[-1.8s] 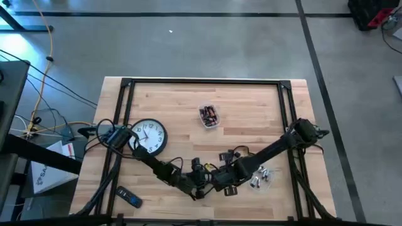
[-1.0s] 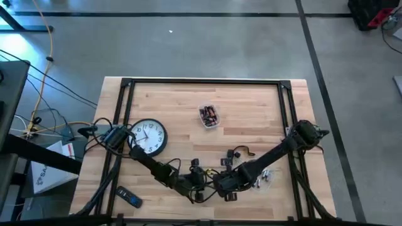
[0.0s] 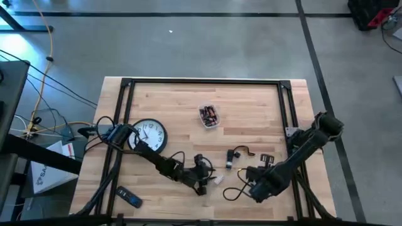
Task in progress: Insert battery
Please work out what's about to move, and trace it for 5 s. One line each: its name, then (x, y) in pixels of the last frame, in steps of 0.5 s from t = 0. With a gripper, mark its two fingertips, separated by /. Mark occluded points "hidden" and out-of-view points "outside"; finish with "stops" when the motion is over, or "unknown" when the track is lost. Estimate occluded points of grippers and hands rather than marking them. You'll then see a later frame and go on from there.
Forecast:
left gripper: (216, 176)/(216, 178) (216, 176)/(216, 180) (216, 176)/(216, 182) (215, 176)/(215, 183) (215, 176)/(216, 183) (215, 176)/(216, 183) (215, 175)/(216, 183) (217, 172)/(217, 180) (221, 166)/(222, 174) (219, 170)/(219, 178) (216, 175)/(216, 183)
right gripper: (254, 173)/(254, 186) (254, 172)/(255, 185) (254, 172)/(255, 183) (255, 172)/(256, 181) (256, 172)/(257, 179) (257, 171)/(258, 176) (257, 172)/(258, 175) (250, 174)/(251, 178) (232, 182)/(232, 185) (227, 176)/(227, 179) (222, 170)/(223, 174)

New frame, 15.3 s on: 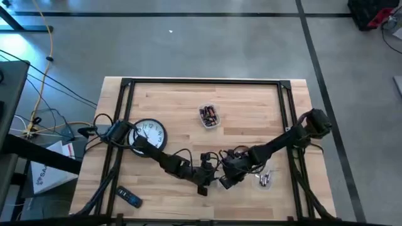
right gripper: (220, 173)/(221, 176) (219, 174)/(221, 177) (220, 175)/(220, 179) (222, 179)/(221, 182) (223, 181)/(222, 183) (223, 181)/(222, 183) (222, 181)/(221, 184) (222, 181)/(220, 183) (222, 180)/(220, 182) (221, 178)/(220, 181) (220, 177)/(219, 179)

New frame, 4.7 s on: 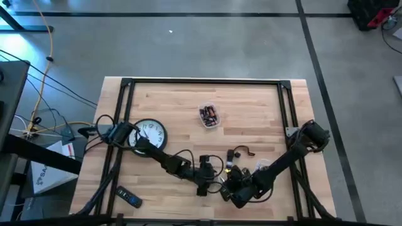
left gripper: (217, 173)/(217, 181) (217, 174)/(217, 182) (217, 175)/(217, 182) (217, 175)/(217, 183) (217, 175)/(217, 183) (218, 175)/(218, 182) (217, 176)/(217, 184) (215, 180)/(213, 187) (214, 182)/(211, 189) (214, 183)/(212, 190) (217, 178)/(215, 185)
right gripper: (221, 177)/(220, 180) (220, 176)/(219, 179) (218, 176)/(216, 179) stops

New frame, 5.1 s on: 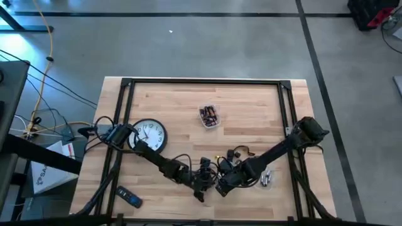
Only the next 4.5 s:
right gripper: (215, 176)/(214, 179) (215, 176)/(214, 179) (216, 176)/(215, 179) (216, 176)/(215, 179) (218, 177)/(217, 179) (224, 179)/(223, 182) (223, 180)/(221, 183) (220, 180)/(219, 183) (219, 178)/(218, 182) (218, 177)/(216, 180)

